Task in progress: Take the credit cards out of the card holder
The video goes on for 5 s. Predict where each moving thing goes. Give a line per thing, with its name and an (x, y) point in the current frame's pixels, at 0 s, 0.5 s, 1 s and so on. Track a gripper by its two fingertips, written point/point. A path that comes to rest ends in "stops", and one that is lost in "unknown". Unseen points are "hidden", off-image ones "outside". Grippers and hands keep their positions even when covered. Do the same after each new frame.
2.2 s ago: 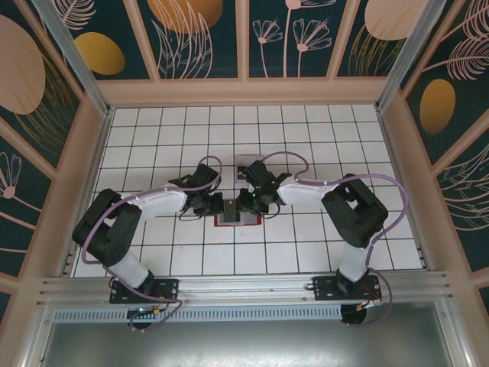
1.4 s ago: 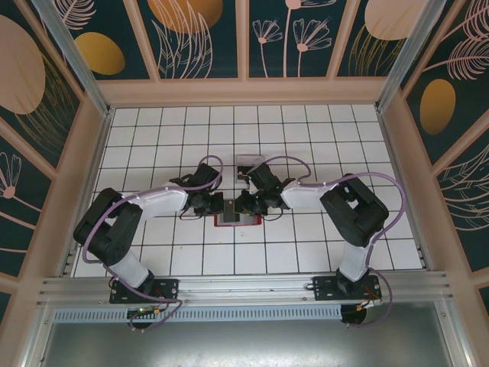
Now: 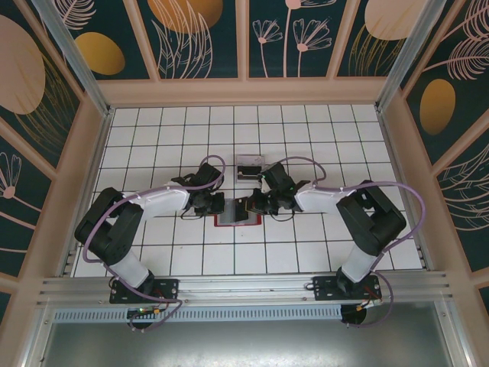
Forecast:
black credit card: (241, 209) (248, 206) (252, 197) (257, 180) (253, 169) (248, 168) stops
robot's left gripper: (219, 209)/(221, 209) (217, 210)/(220, 210) (217, 206)/(220, 206) (216, 199)/(220, 198) (213, 196)/(217, 196) (211, 195)/(215, 195) stops
robot's right gripper: (248, 208)/(248, 208) (255, 205)/(255, 205) (256, 198)/(256, 198) (264, 180)/(264, 180) (260, 168)/(260, 168) (254, 166)/(254, 166) (255, 169)/(255, 169) (253, 173)/(253, 173) (249, 170)/(249, 170) (248, 171)/(248, 168) (247, 161)/(247, 157)

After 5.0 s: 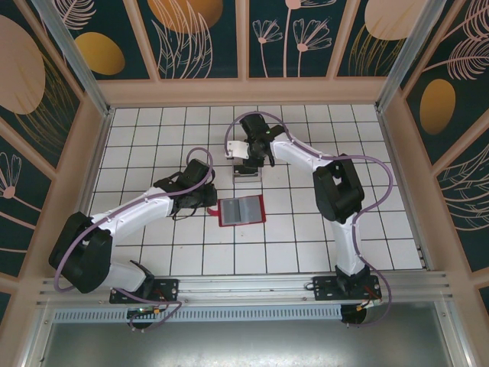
robot's left gripper: (209, 197)/(213, 197) (213, 206)/(215, 206) (214, 210)/(216, 210) (215, 209)/(216, 209) (202, 197)/(204, 197) (193, 196)/(196, 196) (195, 196)/(198, 196) (197, 195)/(200, 195) (200, 195)/(203, 194) (203, 194)/(207, 194) (211, 197)/(214, 196)
robot's right gripper: (247, 160)/(247, 157) (251, 152)/(252, 150) (249, 163)/(251, 161) (252, 171)/(253, 170) (235, 195)/(238, 195) (224, 208)/(229, 209) (220, 209)/(226, 210) (225, 209)/(232, 210) (231, 209)/(241, 209) (241, 208)/(253, 207) (250, 211)/(262, 210)

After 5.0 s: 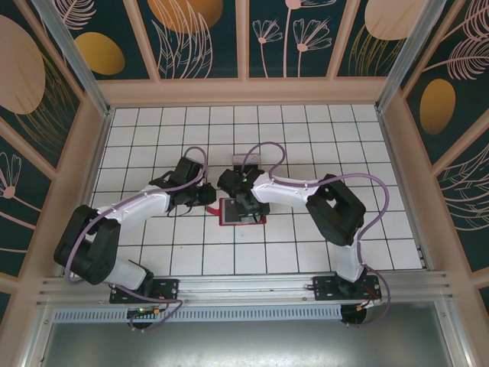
robot's left gripper: (210, 197)/(214, 196) (222, 202)/(226, 202) (226, 206)/(230, 206) (226, 206)/(230, 206) (226, 205)/(230, 205) (226, 206)/(231, 206) (229, 211)/(234, 211) stops
robot's right gripper: (250, 211)/(261, 210) (258, 209)/(270, 208) (259, 207)/(270, 209) (260, 208)/(271, 210) (260, 209)/(271, 210) (256, 211)/(267, 212) (257, 201)/(267, 202) (240, 201)/(248, 203) (239, 206)/(246, 208) (241, 207)/(248, 208) (243, 206)/(251, 208)

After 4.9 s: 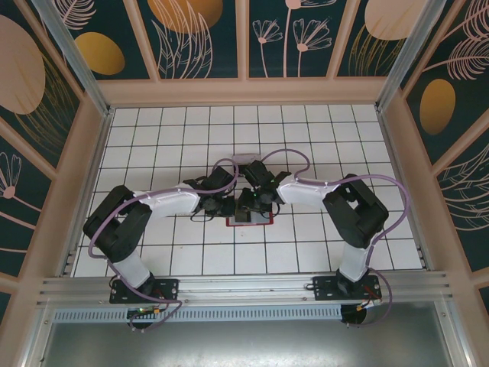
black credit card: (243, 211) (242, 211) (241, 211) (241, 211) (240, 211) (240, 211) (241, 212) (243, 211) (249, 210) (255, 208) (260, 204)
robot's right gripper: (243, 207)/(251, 208) (244, 204)/(251, 205) (246, 207)/(253, 209) (245, 208)/(250, 209) (243, 208)/(248, 209) (245, 210)/(247, 210) (246, 209)/(246, 209) (251, 210)/(251, 210) (255, 209)/(255, 209) (262, 207)/(262, 207) (266, 201)/(266, 201)

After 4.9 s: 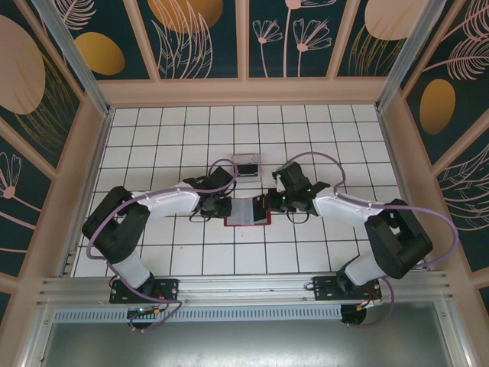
black credit card: (260, 207) (260, 190) (257, 178) (252, 172) (248, 168) (246, 166) (245, 168) (246, 169) (246, 170) (246, 170) hidden
robot's left gripper: (222, 212)/(225, 212) (221, 205)/(224, 205) (219, 204)/(223, 204) (215, 208)/(219, 208) (211, 208)/(216, 208) (209, 207)/(214, 207) (209, 208)/(214, 207) (208, 207)/(213, 207) (208, 207)/(213, 207) (206, 203)/(211, 202) (208, 195)/(213, 194)
robot's right gripper: (266, 204)/(266, 204) (266, 187)/(267, 187) (265, 179)/(265, 179) (260, 173)/(260, 173) (251, 164)/(251, 164) (247, 163)/(247, 163) (246, 169)/(246, 168) (245, 167)/(245, 165) (244, 162)/(244, 158) (242, 156)/(243, 155) (245, 170)/(245, 170)

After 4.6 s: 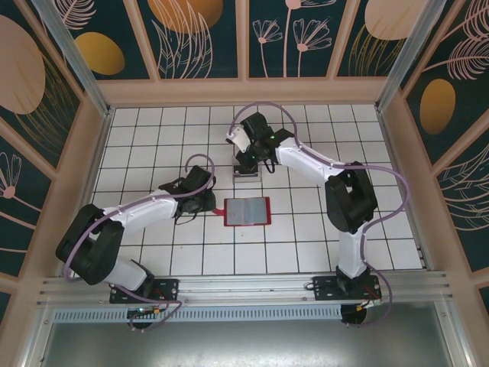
robot's left gripper: (206, 202)/(211, 202) (208, 194)/(213, 193) (207, 190)/(212, 189) (202, 186)/(207, 185) (201, 185)/(206, 184) (201, 185)/(206, 184) (201, 185)/(206, 184) (202, 186)/(207, 185) (202, 186)/(208, 185) (204, 185)/(210, 184) (209, 186)/(214, 185)
robot's right gripper: (242, 159)/(242, 158) (245, 173)/(245, 173) (244, 196)/(245, 196) (227, 203)/(232, 204) (224, 206)/(230, 207) (225, 209)/(232, 209) (232, 209)/(242, 209) (241, 208)/(254, 207) (247, 207)/(263, 205) (255, 212)/(271, 210) (252, 208)/(268, 206)

